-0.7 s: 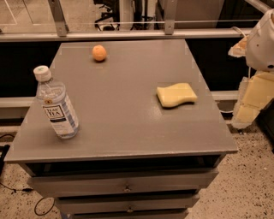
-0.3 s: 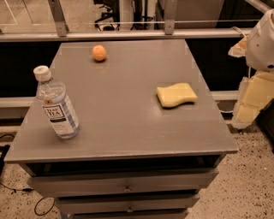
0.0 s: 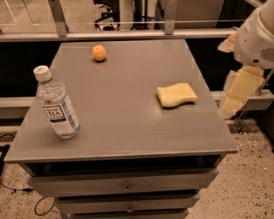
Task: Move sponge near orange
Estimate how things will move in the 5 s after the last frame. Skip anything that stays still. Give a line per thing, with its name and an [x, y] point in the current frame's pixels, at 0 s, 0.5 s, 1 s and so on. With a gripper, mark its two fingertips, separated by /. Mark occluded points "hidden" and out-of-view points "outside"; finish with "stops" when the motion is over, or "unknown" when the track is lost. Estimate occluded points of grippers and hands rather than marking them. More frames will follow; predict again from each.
yellow sponge: [176, 95] [176, 95] [176, 95] [176, 95] [176, 95] [174, 95] [171, 85] [167, 69] [160, 65] [148, 57] [137, 39]
robot gripper: [223, 116]/[219, 48] [191, 103]/[195, 48] [177, 104]/[184, 57] [173, 110]/[181, 69] [169, 107]/[174, 82] [167, 103]/[170, 85] [164, 91]/[166, 76] [160, 75]/[162, 61] [153, 71]/[155, 57] [143, 62]/[144, 49] [132, 44]/[134, 32]

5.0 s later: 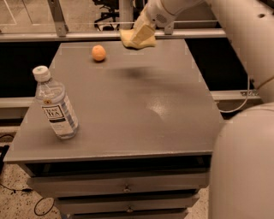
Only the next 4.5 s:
yellow sponge: [137, 39] [129, 42] [125, 46] [123, 50] [123, 52] [123, 53] [125, 51] [125, 53] stops
robot gripper: [132, 44]/[134, 32] [124, 48]/[126, 36] [120, 52]/[122, 39] [118, 55]/[120, 43] [118, 57]/[120, 45] [118, 58]/[120, 44] [119, 59]/[122, 39] [121, 61]/[129, 32] [132, 60]/[145, 26] [151, 55]/[165, 21]

